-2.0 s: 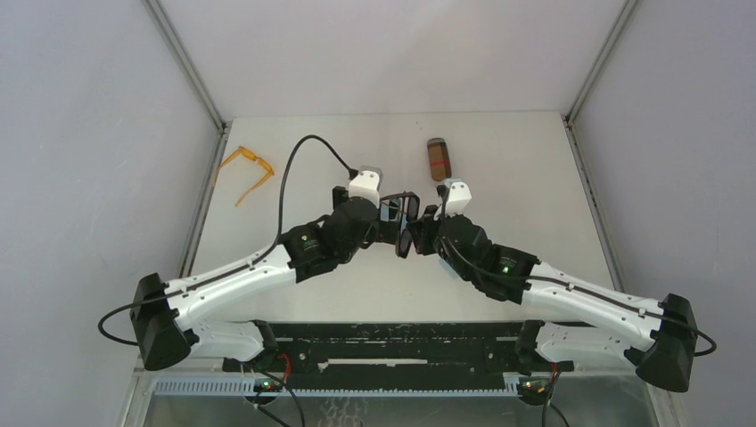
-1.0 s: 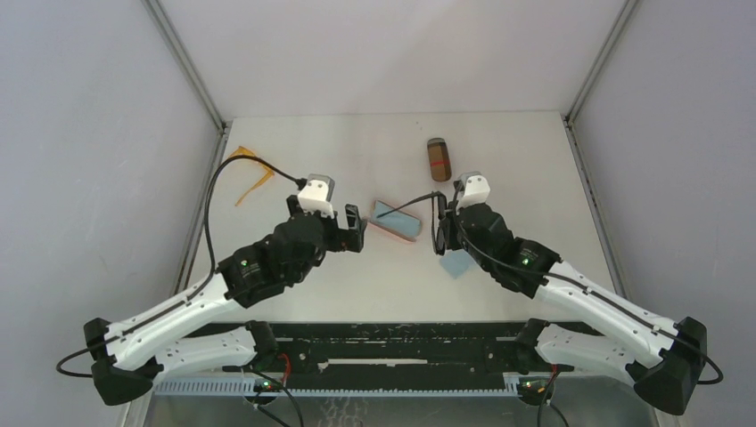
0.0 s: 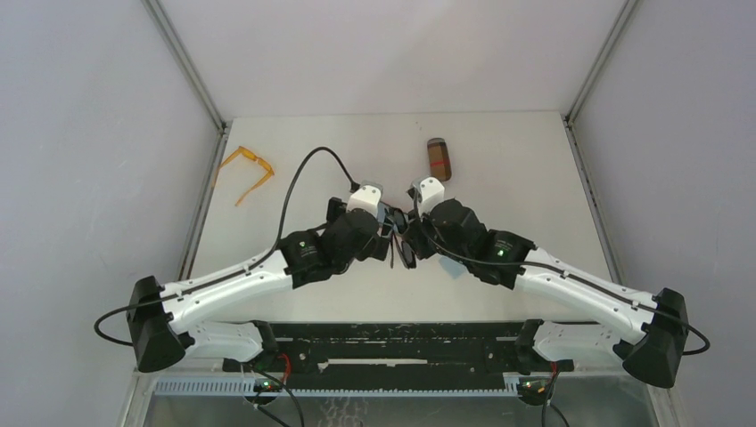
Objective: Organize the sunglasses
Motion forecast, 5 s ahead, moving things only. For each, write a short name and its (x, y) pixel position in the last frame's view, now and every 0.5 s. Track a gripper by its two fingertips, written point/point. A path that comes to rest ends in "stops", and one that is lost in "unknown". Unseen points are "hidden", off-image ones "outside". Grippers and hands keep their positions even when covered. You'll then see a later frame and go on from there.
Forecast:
black sunglasses: (403, 237) (426, 235) (449, 233) (453, 235) stops
left gripper: (390, 224)/(384, 219) (385, 224)/(377, 221) (380, 223)/(370, 222) (385, 218)/(373, 207) (389, 216)/(377, 201) (392, 214)/(378, 196) (387, 211)/(374, 193) (385, 216)/(374, 200) (381, 217)/(374, 204) (377, 214)/(370, 197) (386, 210)/(376, 189)
right gripper: (405, 231)/(408, 238) (429, 230)/(430, 237) (453, 229)/(452, 236) (457, 232)/(455, 239) stops

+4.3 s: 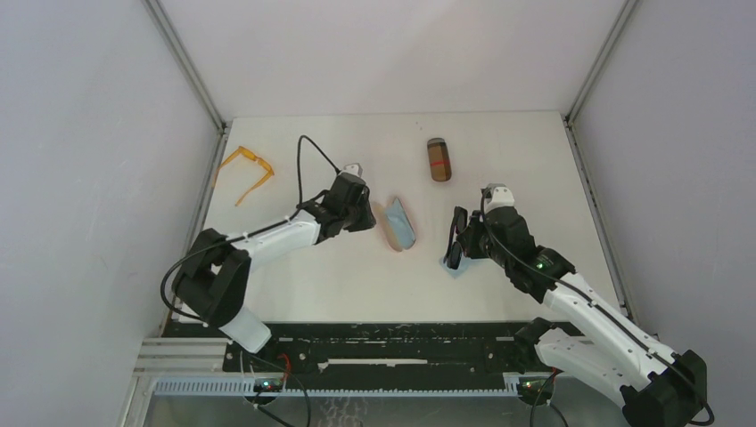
black sunglasses: (457, 238) (456, 239) (456, 239) (456, 241) (455, 242) (453, 243) (450, 244) (432, 245) (399, 246) (381, 244) (378, 247)
pink glasses case with blue lining: (395, 223) (396, 223) (397, 223) (395, 225) (387, 230) (377, 241) (369, 252) stops
left gripper: (373, 217)/(369, 204) (385, 207)/(374, 183) (387, 218)/(378, 201) (384, 224)/(377, 211) (376, 227)/(372, 216) (368, 237)/(365, 228) (362, 247)/(360, 239) (367, 245)/(360, 243) stops
right gripper: (461, 235)/(459, 242) (460, 236)/(458, 243) (459, 236)/(458, 243) (459, 238)/(458, 245) (459, 238)/(457, 245) (456, 239)/(454, 246) (452, 241)/(451, 248) (434, 242)/(433, 249) (402, 243)/(402, 249) (384, 240)/(383, 246) (381, 242)/(380, 248)

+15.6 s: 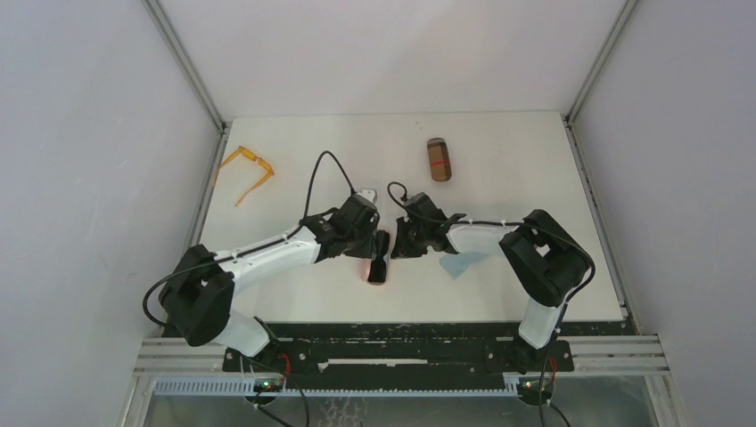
pink glasses case with blue lining: (377, 256) (377, 256) (378, 256) (378, 256) (379, 256) (376, 256) (368, 256) stops
left gripper: (374, 254)/(367, 251) (378, 254)/(371, 252) (381, 255)/(374, 252) (383, 256)/(376, 253) (385, 257)/(378, 255) (383, 255)/(376, 253) (379, 254)/(373, 251) (366, 251)/(361, 248) (336, 252)/(331, 244) (345, 250)/(340, 243) (354, 248)/(349, 242)
right gripper: (392, 252)/(391, 258) (393, 252)/(391, 258) (393, 252)/(392, 258) (393, 252)/(392, 258) (393, 252)/(392, 258) (392, 252)/(390, 258) (390, 252)/(389, 258) (391, 249)/(390, 255) (385, 241)/(384, 247) stops

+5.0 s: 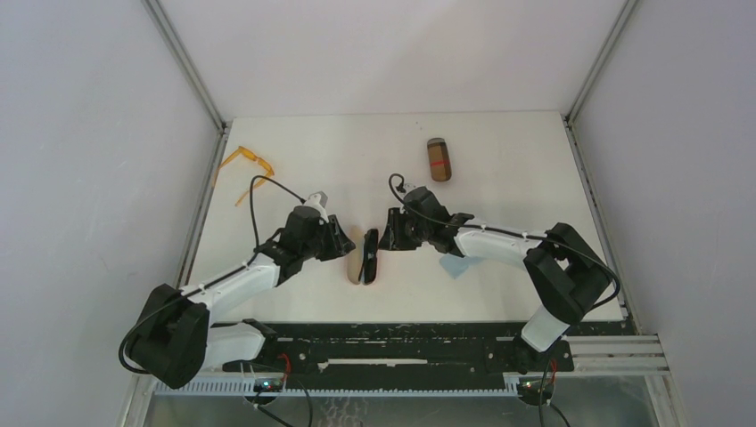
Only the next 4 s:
left gripper: (354, 248)/(350, 242) (356, 248)/(351, 242) (358, 248)/(354, 242) (363, 248)/(358, 242) (368, 248)/(363, 242) (370, 249)/(365, 243) (370, 249)/(366, 243) stops
right gripper: (380, 243)/(379, 249) (381, 246)/(380, 252) (384, 250)/(383, 256) (386, 252)/(385, 258) (386, 252)/(385, 258) (386, 252)/(385, 258) (389, 251)/(388, 257) stops

